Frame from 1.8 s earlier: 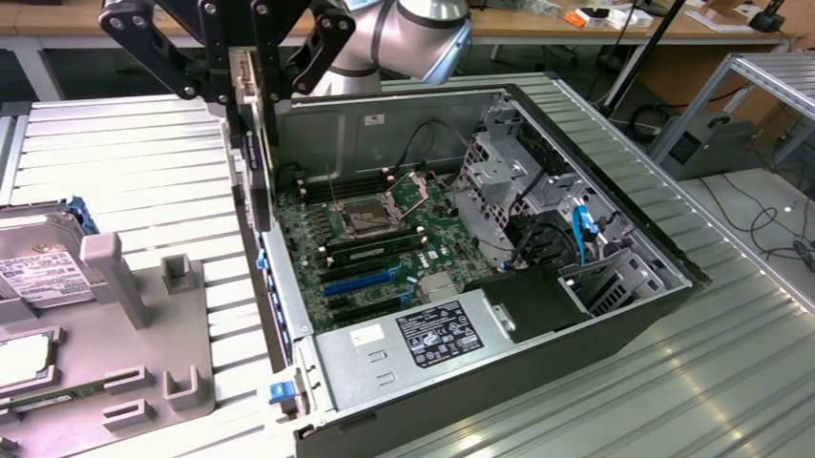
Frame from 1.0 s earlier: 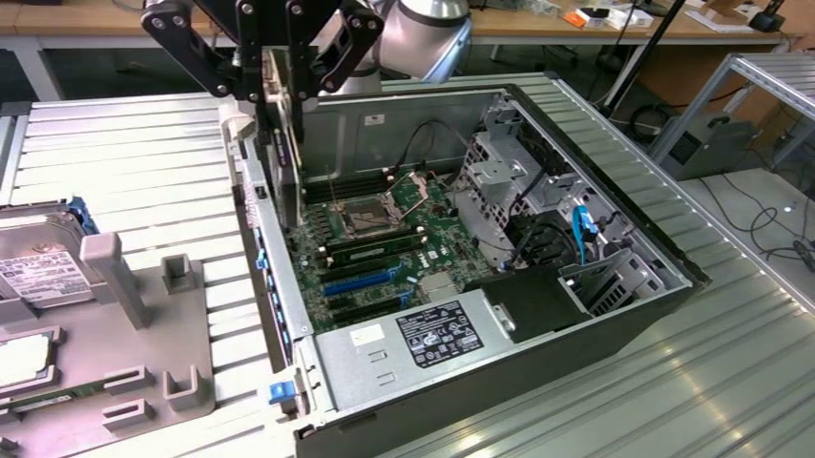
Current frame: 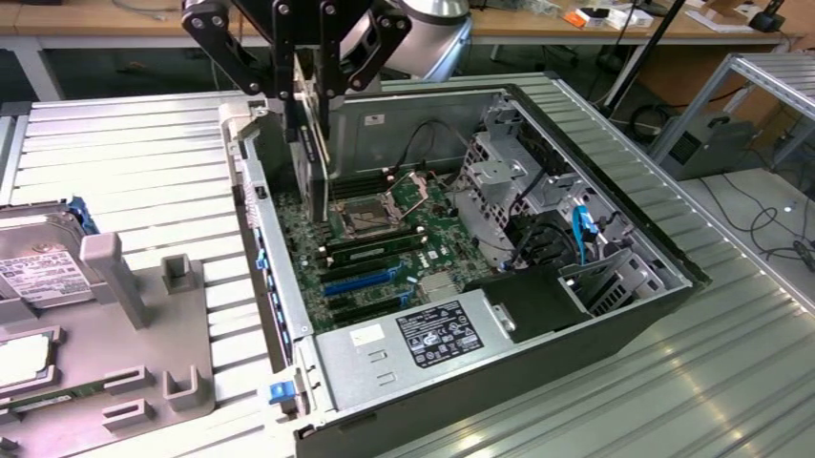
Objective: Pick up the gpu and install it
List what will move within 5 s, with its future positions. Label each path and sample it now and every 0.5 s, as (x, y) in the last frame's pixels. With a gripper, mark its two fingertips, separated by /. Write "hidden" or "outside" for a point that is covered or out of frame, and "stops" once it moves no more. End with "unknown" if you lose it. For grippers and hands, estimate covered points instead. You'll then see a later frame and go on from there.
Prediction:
graphics card with black fan: (308, 146) (325, 145) (339, 145) (355, 144) (368, 144) (379, 143) (393, 142) (405, 144) (416, 145) (425, 144) (437, 142)
gripper: (317, 132)/(295, 134) (332, 130)/(310, 132) (347, 129)/(325, 130) (362, 127)/(341, 128) (373, 127)/(353, 128) (383, 128)/(363, 129) (400, 129)/(381, 131) (414, 131)/(396, 132) (424, 131)/(406, 133) (435, 132)/(417, 134) (449, 133)/(432, 134)

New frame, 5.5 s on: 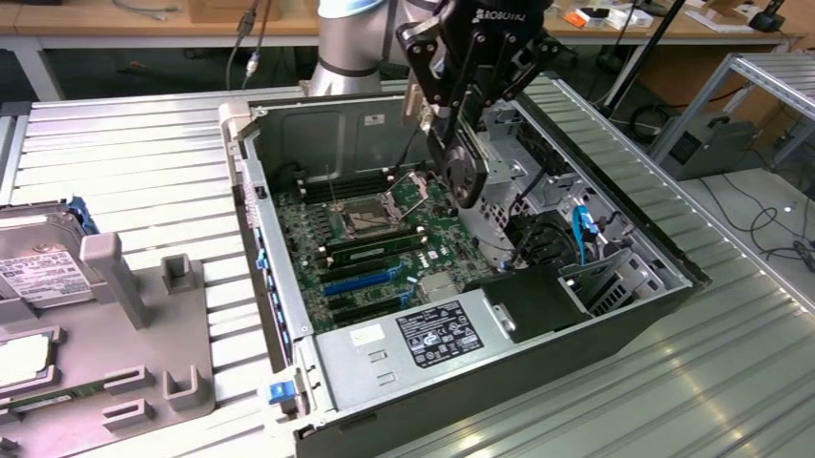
gripper: (462, 133)/(445, 134) (471, 135)/(454, 136) (471, 137)/(456, 139) (471, 139)/(457, 142) (479, 139)/(465, 142) stops

